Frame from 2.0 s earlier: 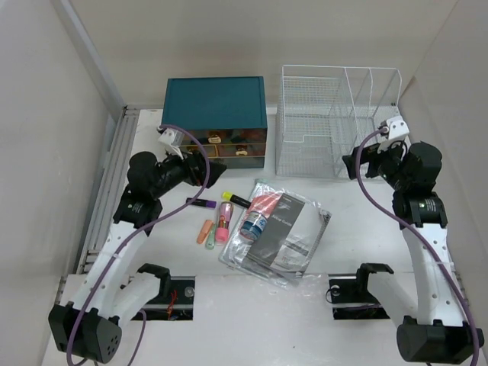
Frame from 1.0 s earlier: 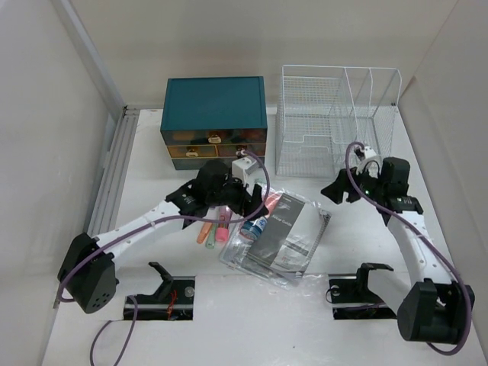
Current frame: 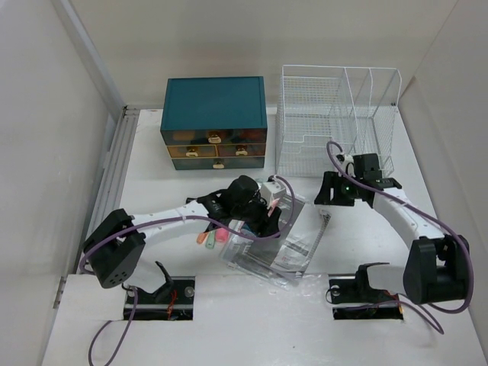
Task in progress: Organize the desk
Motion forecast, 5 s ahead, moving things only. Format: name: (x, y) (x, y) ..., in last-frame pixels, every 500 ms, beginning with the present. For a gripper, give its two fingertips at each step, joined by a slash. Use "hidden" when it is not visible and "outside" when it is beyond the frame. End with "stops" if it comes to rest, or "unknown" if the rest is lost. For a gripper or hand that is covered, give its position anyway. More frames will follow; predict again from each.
grey and white setup guide booklet: (288, 233) (288, 233) (288, 233) (288, 233) (299, 220) (302, 215) (299, 218) (300, 219) (303, 209) (302, 194) (303, 178)
robot's left gripper: (271, 223)/(279, 234) (272, 227)/(281, 238) (281, 234)/(286, 240) (285, 232)/(291, 240) (293, 201)/(305, 218) (286, 189)/(295, 203) (285, 197)/(290, 210) (293, 217)/(294, 219) (292, 204)/(293, 206) (285, 193)/(285, 196) (283, 187)/(284, 190)
robot's right gripper: (314, 202)/(329, 203) (313, 210)/(328, 213) (310, 218)/(320, 220) (314, 218)/(314, 218) (324, 199)/(324, 199) (320, 202)/(320, 202) (318, 207)/(318, 207) (317, 209)/(317, 209) (314, 210)/(330, 196) (320, 195)/(341, 180) (310, 188)/(318, 166)

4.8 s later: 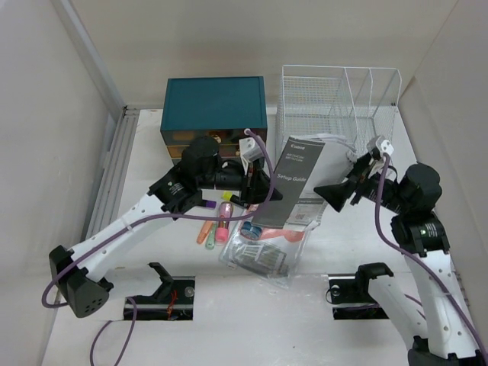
grey and white setup guide booklet: (300, 183) (310, 167) (311, 159) (307, 149) (301, 146) (289, 153) (280, 165) (291, 168) (300, 147) (300, 138) (301, 133)
robot's left gripper: (282, 192)/(283, 195) (285, 178)/(285, 182) (285, 168)/(285, 172) (277, 157)/(278, 160) (271, 153)/(272, 156) (254, 167)/(255, 171) (235, 170)/(236, 175) (255, 158)/(256, 163) (265, 140)/(266, 145) (262, 144)/(264, 149) (258, 129)/(269, 157)
robot's right gripper: (315, 186)/(330, 167) (314, 196)/(311, 167) (310, 194)/(309, 190) (307, 177)/(307, 174) (307, 170)/(313, 138) (314, 148)/(324, 111) (317, 175)/(316, 129) (323, 204)/(313, 156) (322, 211)/(310, 163) (308, 160)/(309, 138) (306, 140)/(306, 137)

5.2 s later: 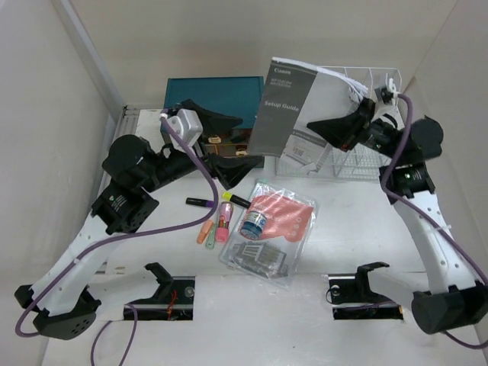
grey and white setup guide booklet: (304, 114) (312, 82) (323, 77) (324, 83) (325, 86) (323, 88) (315, 85) (313, 88) (312, 94) (312, 104) (312, 104)
robot's left gripper: (241, 118)/(262, 156) (199, 137)/(225, 174) (206, 145)/(230, 180) (210, 148)/(234, 183) (212, 150)/(235, 184) (212, 150)/(235, 184) (212, 150)/(235, 184) (212, 151)/(236, 185) (213, 152)/(236, 186) (214, 152)/(236, 187) (227, 178)/(239, 192)
robot's right gripper: (309, 120)/(310, 118) (318, 84)/(319, 84) (329, 82)/(330, 82) (332, 84)/(334, 84) (334, 88)/(335, 88) (328, 89)/(329, 89) (321, 87)/(321, 87) (314, 88)/(322, 85) (321, 84)/(336, 82) (334, 77)/(354, 71) (322, 141)/(331, 126)

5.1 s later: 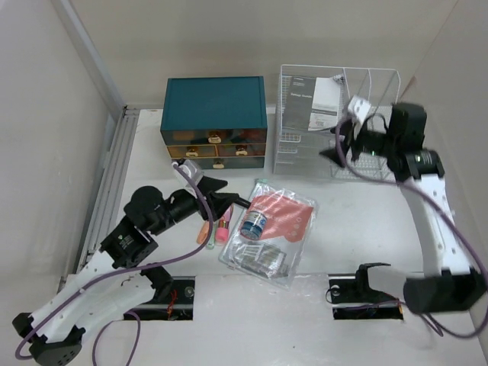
robot's left gripper: (228, 182)/(238, 193) (235, 199)/(243, 202) (270, 227)/(272, 228) (274, 240)/(275, 241) (260, 232)/(262, 232) (249, 228)/(251, 229) (243, 228)/(248, 229) (243, 228)/(248, 229) (248, 226)/(253, 226) (248, 226)/(253, 227) (253, 227)/(257, 227)
robot's right gripper: (319, 152)/(330, 131) (291, 209)/(298, 184) (300, 188)/(316, 170) (316, 170)/(316, 170) (320, 168)/(320, 168) (311, 178)/(323, 170) (305, 194)/(322, 189) (306, 206)/(323, 204) (307, 206)/(325, 207) (305, 207)/(323, 208) (302, 204)/(319, 205)

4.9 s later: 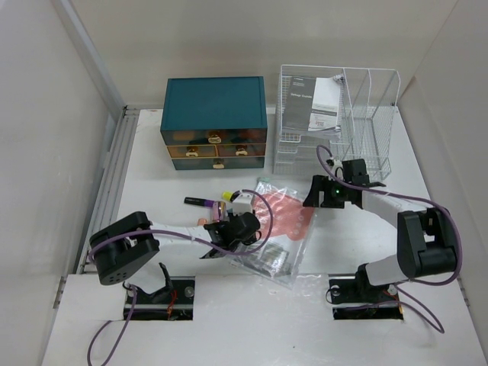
clear zip pouch with red brochure: (271, 232) (271, 232) (269, 233) (266, 234) (273, 228) (289, 210) (303, 190) (320, 156) (367, 80) (382, 73) (380, 76)
small blue jar: hidden (237, 217) (238, 215) hidden hidden hidden hidden hidden hidden hidden (246, 206)
robot's left gripper: (251, 227)/(255, 227) (265, 225)/(268, 226) (274, 224)/(277, 225) (282, 224)/(285, 225) (279, 221)/(288, 225) (266, 204)/(281, 210) (260, 212)/(274, 218) (260, 207)/(274, 213) (256, 210)/(270, 217) stops
robot's right gripper: (303, 204)/(320, 205) (300, 206)/(315, 207) (300, 210)/(308, 210) (296, 213)/(299, 213) (303, 207)/(303, 207) (319, 190)/(319, 190) (330, 177)/(330, 177) (348, 158)/(348, 158) (415, 96)/(415, 96) (422, 78)/(422, 78) (401, 86)/(401, 86)

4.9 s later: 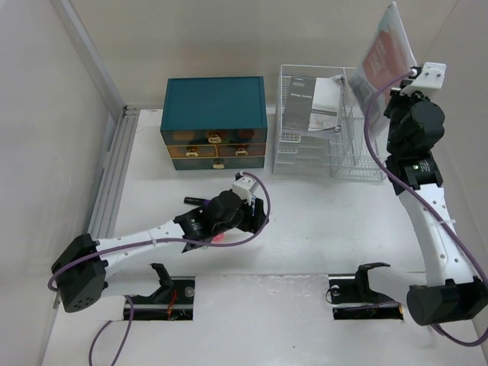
clear zip pouch with red brochure: (383, 74) (368, 87) (361, 92) (358, 98) (356, 103) stops
robot's left gripper: (254, 212)/(267, 219) (255, 212)/(269, 220) (255, 212)/(268, 219) (255, 212)/(268, 219) (251, 210)/(270, 220) (216, 170)/(237, 172) (172, 170)/(195, 167) stops
robot's right gripper: (404, 84)/(404, 84) (380, 94)/(380, 94) (374, 97)/(374, 97) (372, 99)/(372, 99) (360, 105)/(382, 105) (337, 117)/(367, 97) (264, 206)/(268, 179) (247, 214)/(254, 192) (236, 209)/(246, 190) (239, 211)/(249, 191) (242, 215)/(251, 197)

